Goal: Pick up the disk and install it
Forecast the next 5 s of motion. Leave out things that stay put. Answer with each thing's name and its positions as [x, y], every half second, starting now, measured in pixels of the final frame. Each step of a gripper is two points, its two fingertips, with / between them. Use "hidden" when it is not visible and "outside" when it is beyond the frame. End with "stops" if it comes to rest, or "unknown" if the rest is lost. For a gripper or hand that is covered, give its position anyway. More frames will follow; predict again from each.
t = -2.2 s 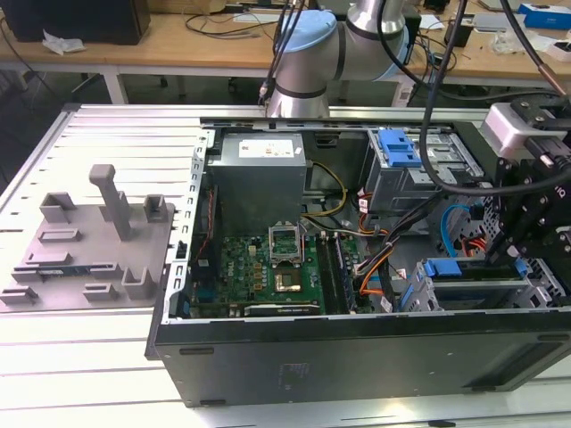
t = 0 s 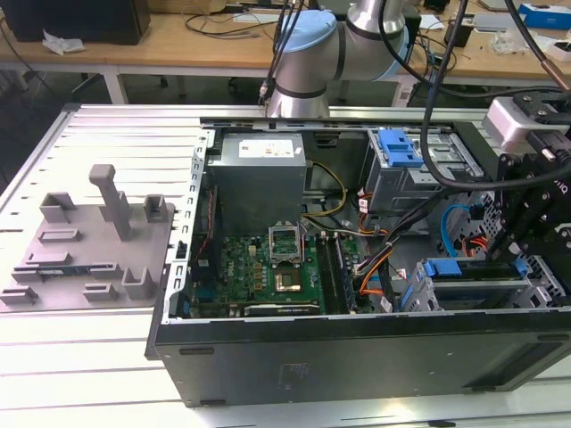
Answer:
gripper: [501, 247]/[504, 252] [500, 249]/[503, 254] [500, 250]/[503, 255] [499, 250]/[502, 255] [499, 250]/[502, 256] [499, 251]/[501, 256] [498, 252]/[501, 257] [496, 246]/[504, 260] [502, 237]/[511, 252] [502, 224]/[512, 238] [502, 205]/[512, 217]

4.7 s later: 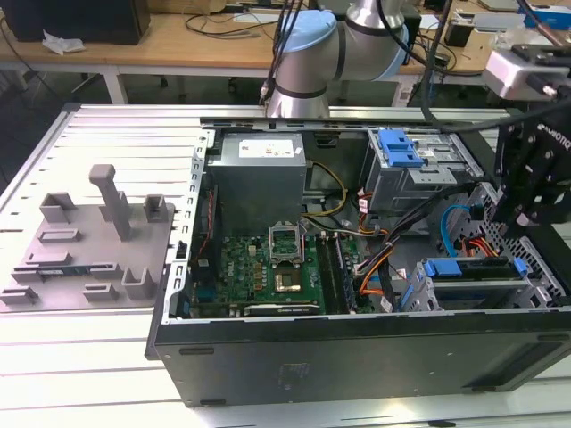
gripper: [503, 215]/[513, 228] [502, 199]/[512, 210] [501, 192]/[512, 202] [508, 195]/[521, 203] [510, 190]/[523, 196] [501, 191]/[514, 197] [480, 188]/[492, 194] [475, 192]/[486, 198] [474, 194]/[486, 200] [474, 198]/[486, 204] [474, 203]/[485, 210]

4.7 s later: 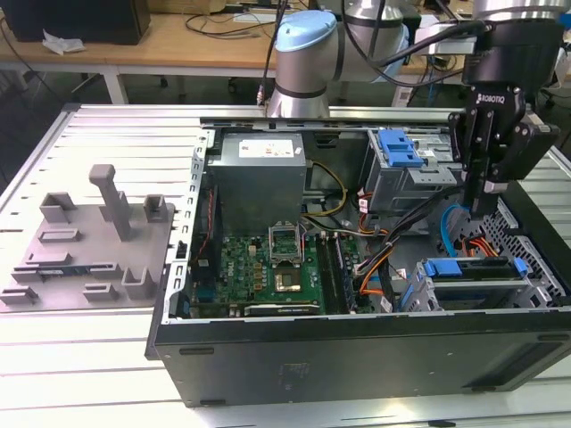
gripper: [474, 201]/[486, 207] [473, 204]/[485, 210] [477, 208]/[480, 209] [477, 208]/[480, 210] [476, 212]/[479, 214] [477, 217]/[480, 220] [477, 221]/[480, 224] [480, 220]/[483, 223] [478, 218]/[481, 221] [482, 225]/[485, 228] [482, 226]/[485, 230]

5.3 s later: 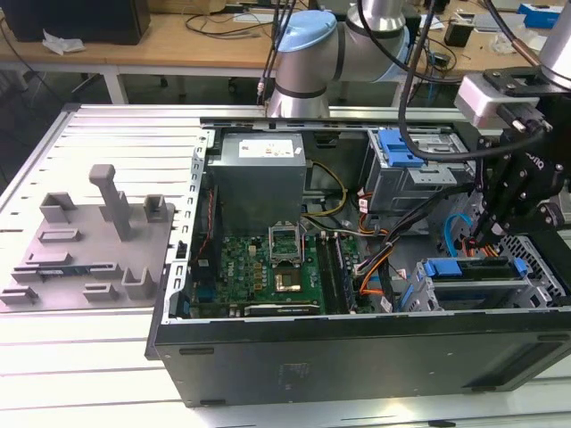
gripper: [485, 230]/[487, 234] [488, 235]/[490, 240] [488, 236]/[491, 240] [488, 238]/[491, 242] [487, 240]/[490, 245] [487, 241]/[490, 245] [486, 241]/[489, 246] stops

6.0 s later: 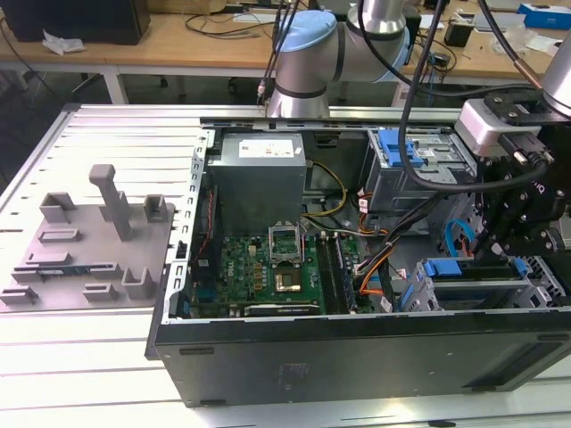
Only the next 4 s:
gripper: [485, 248]/[488, 253] [484, 250]/[487, 254] [485, 250]/[487, 254] [484, 250]/[487, 254] [482, 252]/[485, 256] [482, 253]/[485, 257] [481, 252]/[485, 258] [483, 243]/[489, 253] [486, 228]/[493, 238]

